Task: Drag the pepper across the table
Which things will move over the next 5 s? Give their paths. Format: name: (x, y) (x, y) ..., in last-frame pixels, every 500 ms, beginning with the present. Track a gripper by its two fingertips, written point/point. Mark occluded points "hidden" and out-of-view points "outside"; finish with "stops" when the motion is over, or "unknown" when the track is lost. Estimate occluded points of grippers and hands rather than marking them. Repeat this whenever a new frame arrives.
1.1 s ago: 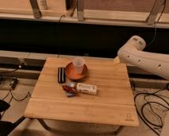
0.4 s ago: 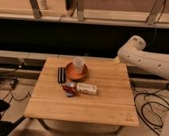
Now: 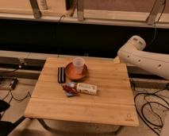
robot's right gripper: (115, 62)/(133, 57) (115, 62)/(133, 57) (115, 62)/(133, 57) (100, 64)/(117, 55) (82, 76)/(94, 63) (72, 87)/(82, 71) (72, 87)/(82, 71) (57, 97)/(64, 79) (54, 101)/(59, 83) (58, 95)/(63, 79) (58, 95)/(63, 80)

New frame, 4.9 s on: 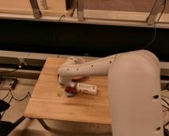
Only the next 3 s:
dark red pepper: (70, 89) (70, 89) (70, 89) (72, 89) (75, 89) (89, 92) (103, 95)
robot's right gripper: (58, 95)/(63, 79) (59, 101)/(64, 86) (60, 100)/(64, 89) (62, 94)/(63, 90) (62, 87)/(63, 85) (75, 81)/(77, 79) (93, 88)/(95, 86)

